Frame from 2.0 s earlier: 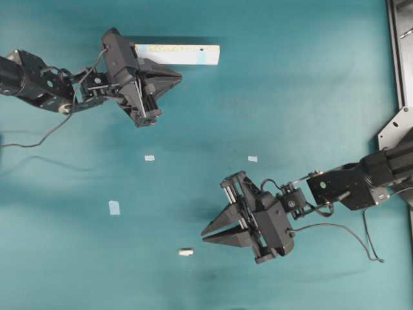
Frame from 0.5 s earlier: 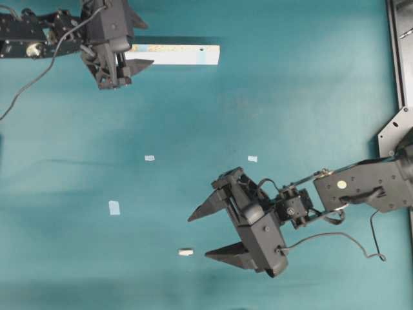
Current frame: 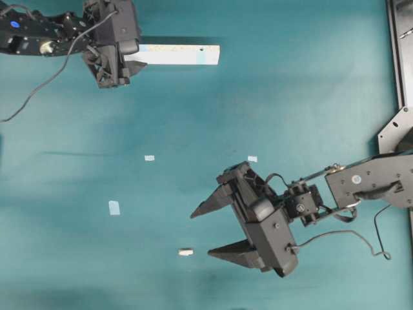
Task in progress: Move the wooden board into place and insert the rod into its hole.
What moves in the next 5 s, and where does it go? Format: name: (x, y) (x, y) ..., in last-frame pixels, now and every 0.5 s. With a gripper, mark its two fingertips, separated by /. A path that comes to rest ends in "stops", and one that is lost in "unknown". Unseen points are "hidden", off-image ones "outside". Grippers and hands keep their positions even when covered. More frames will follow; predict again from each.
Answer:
white wooden board with holes: (162, 55) (162, 55) (172, 53) (183, 51) (210, 90) (240, 125) (265, 141) (274, 150) (275, 153) stops
robot's left gripper: (140, 27)/(148, 68) (148, 34)/(155, 72) (151, 48)/(153, 60) (163, 42)/(166, 55) (191, 90)/(194, 103) (228, 133)/(230, 146) (248, 139)/(250, 151) (259, 150)/(260, 162) (259, 151)/(261, 163) (260, 149)/(262, 166) (247, 143)/(249, 166)
robot's right gripper: (213, 261)/(193, 214) (216, 260)/(196, 212) (219, 258)/(199, 210) (220, 258)/(200, 209) (223, 255)/(203, 205) (226, 257)/(205, 202) (236, 253)/(215, 195) (248, 248)/(226, 191) (249, 248)/(228, 191) stops

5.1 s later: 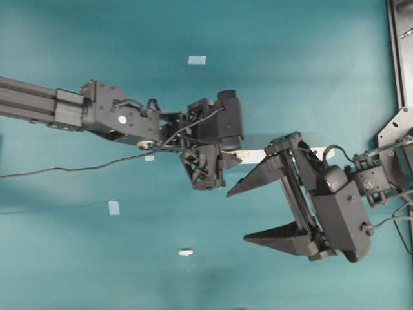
robot's left gripper: (242, 142)/(244, 165) (226, 149)/(228, 171) (219, 150)/(221, 172) stops
robot's right gripper: (252, 246)/(231, 191) (236, 251)/(221, 197) (209, 259)/(204, 208) (183, 272)/(184, 226) (185, 269)/(187, 233) (178, 270)/(180, 238) (176, 270)/(177, 242) (180, 268)/(182, 240) (175, 274)/(178, 245) (175, 273)/(178, 245) (178, 265)/(179, 250)

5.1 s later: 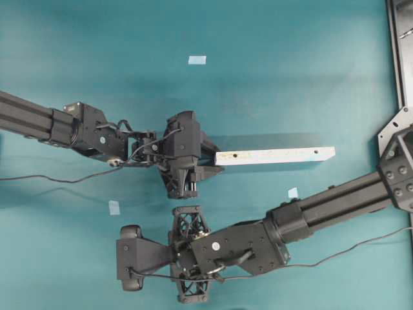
short wooden rod: hidden hidden hidden hidden (202, 183) (229, 158) (249, 143) (250, 141) (241, 146) (229, 151) (229, 154)
robot's left gripper: (221, 150)/(222, 172) (221, 150)/(222, 172) (221, 150)/(222, 172) (221, 150)/(222, 172) (221, 150)/(222, 172) (227, 150)/(228, 172) (236, 151)/(237, 172) (236, 155)/(236, 167) stops
robot's right gripper: (178, 264)/(180, 250) (177, 253)/(177, 249) (166, 241)/(166, 237) (165, 220)/(165, 216) (191, 193)/(191, 189) (228, 158)/(228, 154) (252, 145)/(252, 141) (254, 138)/(254, 134) (243, 147)/(243, 143) (232, 151)/(232, 147) (231, 153)/(231, 150)

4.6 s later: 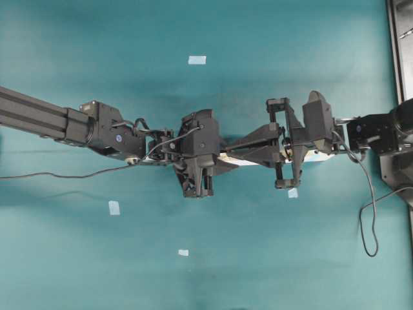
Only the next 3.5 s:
short wooden rod: (226, 152) (230, 154) (230, 155) (230, 156) (232, 157) (233, 156) stops
robot's right gripper: (231, 152)/(231, 148) (231, 154)/(231, 150) (231, 156)/(231, 153) (234, 158)/(234, 154) (235, 158)/(235, 155) (238, 156)/(238, 152) (238, 158)/(238, 154) (242, 155)/(242, 151)

